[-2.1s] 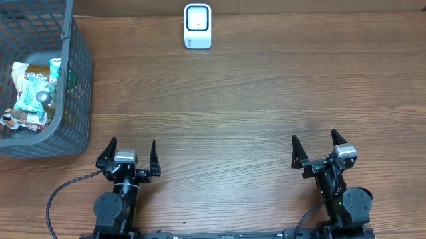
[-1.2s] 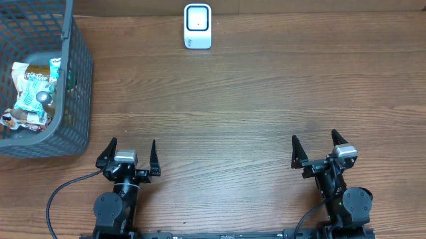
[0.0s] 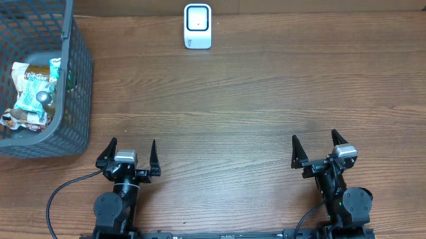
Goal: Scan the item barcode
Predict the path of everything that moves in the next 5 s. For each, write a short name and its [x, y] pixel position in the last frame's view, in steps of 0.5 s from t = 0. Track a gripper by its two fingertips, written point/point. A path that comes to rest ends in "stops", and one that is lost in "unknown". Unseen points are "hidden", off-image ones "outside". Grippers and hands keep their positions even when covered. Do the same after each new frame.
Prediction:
robot's left gripper: [117, 139]/[153, 141] [117, 139]/[153, 141] [117, 139]/[153, 141] [117, 139]/[153, 141] [112, 131]/[151, 134] [91, 144]/[140, 158] [69, 155]/[127, 177] [47, 155]/[120, 187] [107, 94]/[161, 141] [145, 84]/[182, 113] [152, 89]/[185, 111]

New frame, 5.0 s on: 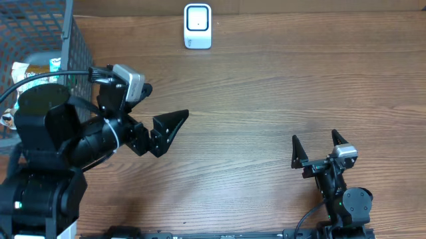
yellow bottle with silver cap: hidden hidden hidden hidden [49, 104] [49, 104] [49, 104] [49, 104] [49, 104] [49, 104] [35, 64]
robot's left gripper: [152, 89]/[185, 111] [159, 104]/[176, 111] [163, 99]/[164, 99] [62, 36]/[72, 34] [12, 84]/[33, 71] [17, 103]/[43, 88] [27, 104]/[55, 88] [37, 107]/[62, 94] [38, 107]/[62, 95] [51, 106]/[65, 99] [21, 76]/[33, 70]

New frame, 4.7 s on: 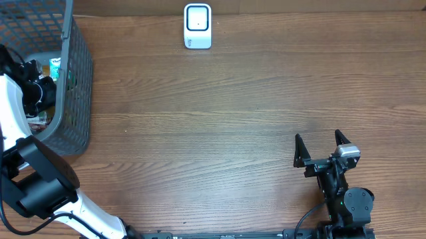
yellow bottle with silver cap: [49, 104] [26, 38] [77, 23] [160, 43] [211, 69] [233, 82] [238, 87] [246, 93] [251, 100] [251, 104] [251, 105]
robot's left gripper: [51, 106]/[62, 100] outside/[8, 33] [66, 8]/[81, 4] [145, 35]/[159, 32] [209, 63]/[221, 61] [226, 74]/[237, 72] [237, 81]/[248, 79] [240, 86]/[251, 83] [247, 93]/[258, 90] [241, 98]/[260, 94] [236, 93]/[268, 91]

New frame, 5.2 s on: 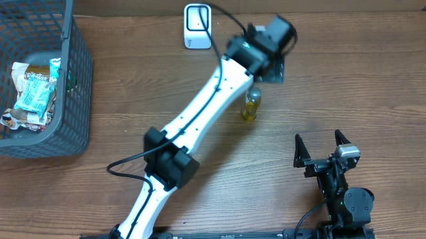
robot's left gripper: [235, 68]/[270, 69] outside outside outside/[29, 48] [36, 78]/[66, 65] [50, 84]/[77, 71] [48, 84]/[76, 72] [49, 84]/[76, 70] [47, 84]/[71, 69] [54, 79]/[78, 65] [62, 79]/[88, 67]

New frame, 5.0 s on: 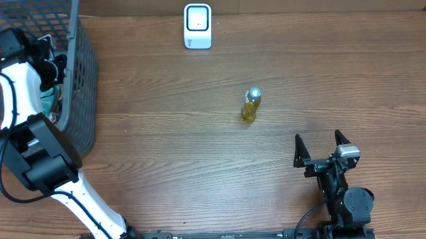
white jar with green lid: hidden hidden [41, 58] [52, 52] [164, 90] [209, 111] [210, 117] [210, 123] [211, 129] [220, 137] [234, 143]
robot's left gripper: [62, 79]/[88, 67] [72, 79]/[88, 72] [52, 69]/[70, 62] [25, 43]/[50, 31] [160, 72]/[183, 70] [205, 94]/[225, 98] [212, 97]/[226, 108] [217, 105]/[227, 118] [216, 116]/[224, 129] [224, 120]/[232, 134] [247, 128]/[255, 143]

